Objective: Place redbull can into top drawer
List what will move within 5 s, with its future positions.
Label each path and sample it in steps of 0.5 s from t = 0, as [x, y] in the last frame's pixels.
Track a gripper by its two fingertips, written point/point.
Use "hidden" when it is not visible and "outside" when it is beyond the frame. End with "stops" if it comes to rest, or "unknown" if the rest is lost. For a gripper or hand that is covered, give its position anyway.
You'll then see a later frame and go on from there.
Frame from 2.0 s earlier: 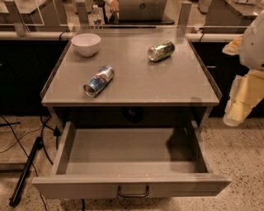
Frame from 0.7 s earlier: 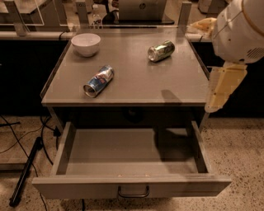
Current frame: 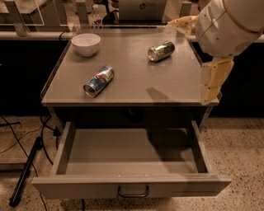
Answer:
robot gripper: [166, 26]/[204, 103] [147, 21]/[190, 97] [117, 17]/[169, 91] [83, 24]/[142, 89] [76, 28]/[137, 87] [77, 28]/[137, 85] [72, 32]/[130, 82] [70, 36]/[127, 79] [68, 40]/[123, 76] [70, 44]/[125, 76] [72, 47]/[127, 76]

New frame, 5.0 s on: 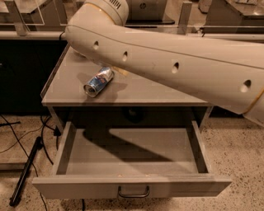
robot gripper: [72, 47]/[127, 76] [78, 52]/[131, 77] [82, 57]/[133, 79] [82, 60]/[132, 83] [79, 62]/[128, 87] [76, 65]/[123, 88] [76, 69]/[117, 88] [85, 73]/[110, 85] [88, 75]/[105, 84] [88, 75]/[105, 84] [91, 74]/[108, 83]

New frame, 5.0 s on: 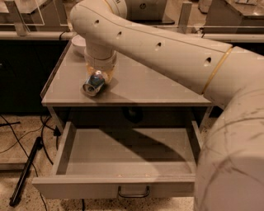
blue and silver Red Bull can: [97, 80] [104, 80] [120, 90] [123, 92] [133, 98] [146, 113] [156, 131] [154, 136] [153, 140] [152, 144] [152, 146]
robot gripper: [91, 74]/[108, 83] [98, 74]/[116, 84] [115, 83]/[134, 94] [118, 85]/[137, 96] [128, 91]/[146, 102] [142, 105]/[160, 118] [152, 123]/[170, 137] [148, 128]/[166, 142] [148, 131]/[165, 145] [147, 135]/[163, 148] [146, 136]/[162, 149]

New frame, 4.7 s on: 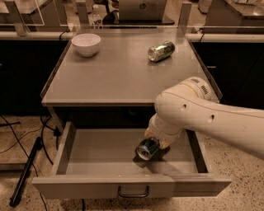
blue and silver Red Bull can: [151, 145] [152, 146] [150, 147] [145, 148] [141, 150] [136, 151] [134, 151] [133, 150] [133, 150] [128, 150] [124, 150]
robot gripper: [146, 136]/[162, 149] [146, 137]/[162, 149] [143, 138]/[158, 150] [138, 140]/[153, 151] [134, 142]/[147, 152] [130, 144]/[142, 153] [127, 145]/[139, 153] [126, 146]/[138, 153] [125, 146]/[137, 153] [122, 141]/[135, 153] [118, 137]/[133, 152]

